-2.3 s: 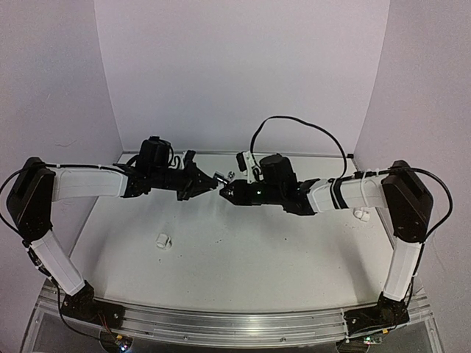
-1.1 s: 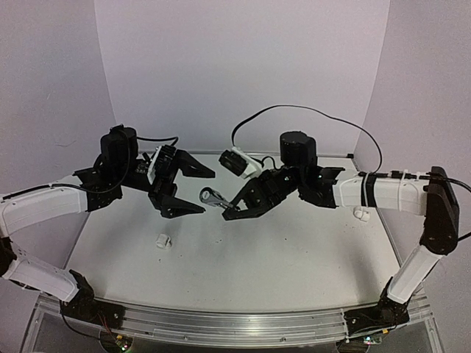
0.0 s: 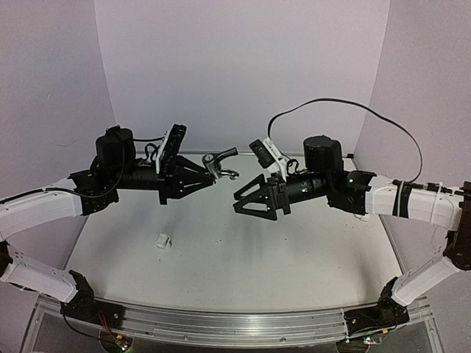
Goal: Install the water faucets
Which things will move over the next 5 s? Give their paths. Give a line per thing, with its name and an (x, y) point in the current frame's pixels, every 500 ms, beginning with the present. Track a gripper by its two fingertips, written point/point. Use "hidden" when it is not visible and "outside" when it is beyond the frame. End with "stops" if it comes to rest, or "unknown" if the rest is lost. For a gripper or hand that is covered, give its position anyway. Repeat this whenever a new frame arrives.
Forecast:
chrome faucet: (218, 164) (223, 168) (227, 172) (231, 173) (249, 186) (259, 191) (263, 192) (263, 194) (247, 162) (230, 128) (221, 117)
white pipe elbow fitting: (163, 241) (163, 241) (163, 241) (163, 241) (163, 241) (163, 241) (163, 241) (177, 218) (180, 169) (181, 127) (182, 127)
left gripper: (214, 176)/(213, 182) (219, 180)/(218, 186) (222, 184)/(220, 189) (213, 180)/(211, 186) (181, 194)/(181, 198) (160, 221)/(175, 223) (153, 240)/(173, 244) (167, 218)/(187, 218) (178, 161)/(187, 164) (187, 112)/(185, 118) (189, 112)/(186, 118)
right gripper: (234, 195)/(234, 207) (225, 182)/(223, 192) (220, 181)/(220, 187) (222, 178)/(223, 184) (241, 192)/(242, 196) (252, 196)/(252, 200) (255, 197)/(256, 201) (255, 199)/(255, 203) (238, 167)/(239, 173) (221, 135)/(221, 141) (213, 124)/(213, 131)

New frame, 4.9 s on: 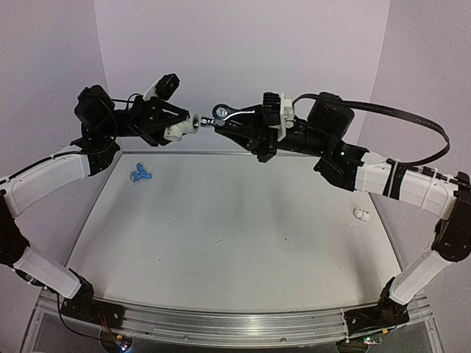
chrome faucet: (223, 117) (215, 118) (210, 116) (207, 113) (205, 108) (201, 104) (198, 104) (194, 107) (190, 113) (186, 122) (194, 142)
white pipe elbow fitting: (183, 127) (181, 128) (179, 128) (177, 128) (175, 127) (173, 127) (172, 130) (170, 134) (169, 142) (169, 152) (177, 168)
left gripper: (189, 112)/(186, 118) (188, 113)/(185, 119) (186, 114)/(184, 120) (183, 115)/(181, 121) (181, 114)/(179, 120) (179, 115)/(178, 121) (178, 120)/(177, 125) (177, 125)/(177, 131) (176, 129)/(177, 134) (177, 129)/(177, 134) (177, 134)/(179, 143)
right gripper: (215, 124)/(215, 130) (207, 126)/(207, 132) (203, 125)/(203, 130) (200, 122)/(200, 128) (197, 118)/(197, 123) (194, 115)/(195, 120) (191, 116)/(192, 120) (188, 118)/(189, 123) (185, 122)/(185, 127) (181, 128)/(182, 132) (190, 147)/(190, 151)

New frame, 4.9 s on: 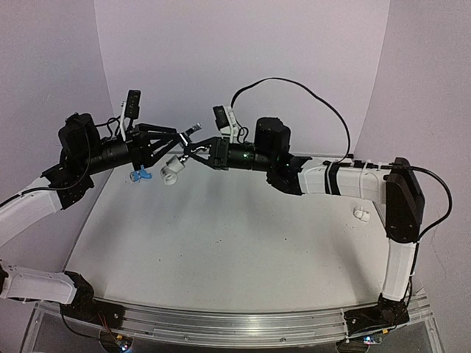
chrome faucet: (189, 143) (216, 137) (216, 118) (213, 118) (210, 118) (209, 117) (212, 117) (209, 130) (206, 146) (205, 156) (202, 155)
white pipe elbow fitting: (172, 170) (197, 162) (196, 146) (192, 146) (189, 146) (188, 145) (190, 143) (188, 157) (183, 172) (178, 180) (177, 180)
left gripper: (177, 131)/(180, 139) (180, 146)/(176, 160) (188, 141)/(192, 160) (191, 142)/(193, 156) (194, 142)/(195, 151) (196, 142)/(197, 147) (199, 141)/(199, 146) (195, 153)/(195, 159) (187, 167)/(186, 173) (180, 174)/(179, 180) (179, 174)/(178, 180)
right gripper: (184, 148)/(185, 152) (212, 142)/(213, 146) (213, 124)/(213, 128) (209, 124)/(210, 129) (205, 125)/(206, 130) (204, 125)/(205, 130) (207, 124)/(207, 129) (205, 139)/(205, 144) (206, 152)/(204, 165) (209, 158)/(205, 180) (202, 152)/(201, 172)

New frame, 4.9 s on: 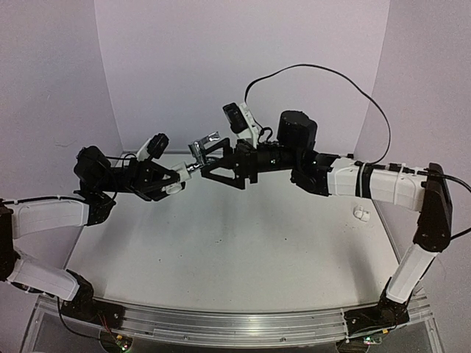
chrome faucet: (202, 154) (202, 162) (202, 166) (197, 182) (205, 181) (223, 181) (236, 200) (248, 225) (252, 235) (252, 233) (252, 230)
white pipe elbow fitting: (177, 179) (177, 185) (177, 189) (175, 196) (166, 194) (167, 183) (172, 194) (173, 206) (175, 209) (176, 215) (177, 221)
left gripper: (179, 174)/(178, 179) (179, 180)/(179, 186) (180, 185)/(180, 191) (179, 190)/(178, 195) (166, 192)/(167, 199) (171, 184)/(172, 190) (178, 194)/(179, 200) (179, 206)/(180, 212) (180, 209)/(181, 214) (181, 215)/(182, 220) (183, 220)/(183, 225)
right gripper: (202, 152)/(201, 174) (198, 152)/(200, 161) (193, 162)/(196, 170) (186, 179)/(187, 192) (196, 183)/(195, 192) (213, 180)/(213, 186) (228, 197)/(227, 202) (240, 224)/(239, 230) (245, 236)/(245, 241) (246, 234)/(247, 239) (247, 232)/(249, 238)

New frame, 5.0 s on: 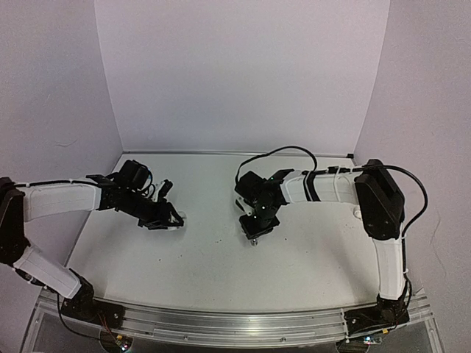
chrome faucet: (252, 230) (261, 229) (263, 230) (255, 226) (237, 188) (221, 168) (215, 172) (216, 181) (217, 185) (216, 185) (221, 186)
white pipe elbow fitting: (177, 221) (179, 237) (170, 246) (165, 250) stops
left gripper: (183, 220)/(183, 225) (185, 237)/(183, 241) (178, 250)/(174, 251) (180, 246)/(162, 240) (198, 191)/(187, 191) (213, 158)/(212, 163) (218, 163)/(218, 168) (219, 173)/(218, 178) (219, 177)/(218, 182) (218, 176)/(217, 182) (209, 167)/(209, 172)
right gripper: (247, 232)/(249, 238) (256, 232)/(259, 238) (258, 233)/(261, 239) (251, 228)/(253, 234) (232, 193)/(232, 198) (215, 173)/(215, 179) (208, 178)/(208, 184) (216, 190)/(217, 196) (214, 192)/(215, 198) (210, 190)/(212, 196) (214, 192)/(215, 198)

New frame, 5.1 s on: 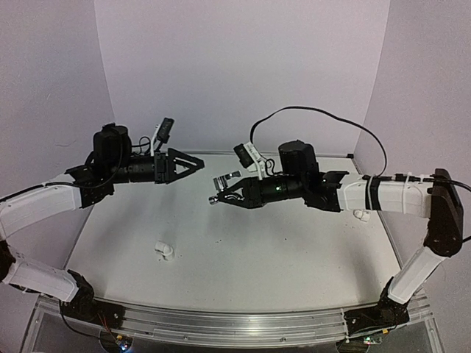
chrome faucet: (224, 188) (255, 174) (271, 171) (270, 181) (269, 182) (268, 184) (269, 183) (271, 181) (272, 179) (273, 177) (253, 171)
white pipe elbow fitting: (164, 251) (164, 251) (164, 251) (164, 251) (164, 251) (164, 251) (167, 247) (171, 242) (174, 238) (177, 233) (187, 176)
left gripper: (204, 162)/(204, 166) (181, 192)/(173, 195) (182, 239)/(152, 237) (176, 239)/(148, 234) (176, 242)/(148, 240) (177, 238)/(156, 234) (179, 235)/(166, 233) (181, 234)/(171, 234) (182, 233)/(175, 235) (184, 232)/(180, 236) (193, 171)/(192, 176)
right gripper: (217, 194)/(218, 199) (247, 179)/(248, 184) (263, 177)/(264, 182) (264, 188)/(264, 192) (263, 189)/(263, 193) (262, 190)/(262, 195) (262, 190)/(263, 195) (264, 188)/(264, 193) (265, 186)/(265, 192) (266, 185)/(267, 190) (248, 179)/(249, 184)

